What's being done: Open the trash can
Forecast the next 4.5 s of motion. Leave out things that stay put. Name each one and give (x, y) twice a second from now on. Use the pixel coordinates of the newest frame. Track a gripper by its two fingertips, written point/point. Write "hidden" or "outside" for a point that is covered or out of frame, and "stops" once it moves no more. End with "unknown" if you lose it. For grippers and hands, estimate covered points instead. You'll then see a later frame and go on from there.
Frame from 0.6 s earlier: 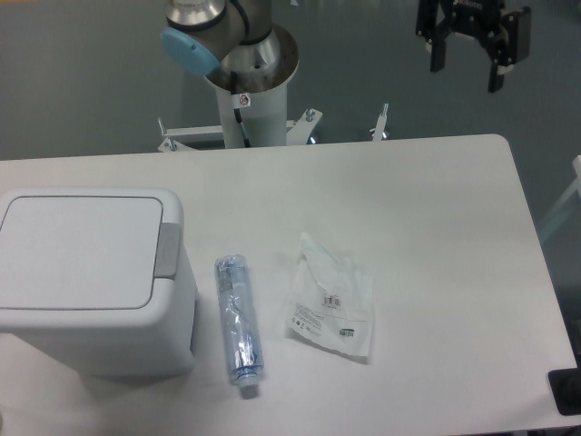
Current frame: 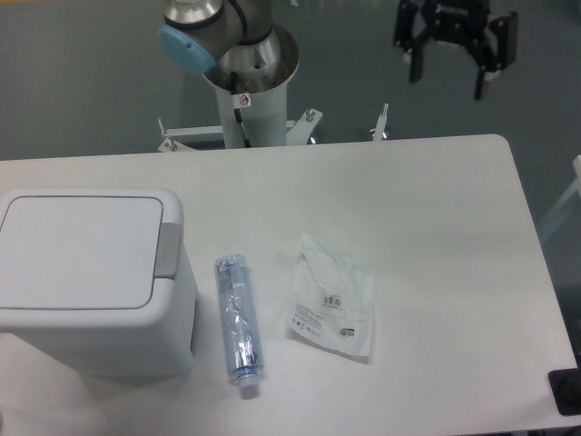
white trash can lid: (79, 252) (79, 252) (79, 252) (79, 252) (79, 252) (79, 252) (79, 252) (68, 246) (26, 227) (13, 235)
gripper: (483, 93)/(424, 78) (414, 136)/(341, 130) (308, 199)/(237, 189) (263, 241)/(191, 233) (248, 255)/(178, 246) (245, 261)/(176, 252) (240, 266)/(172, 257) (240, 266)/(172, 258) (240, 265)/(173, 256) (272, 252)/(200, 247)

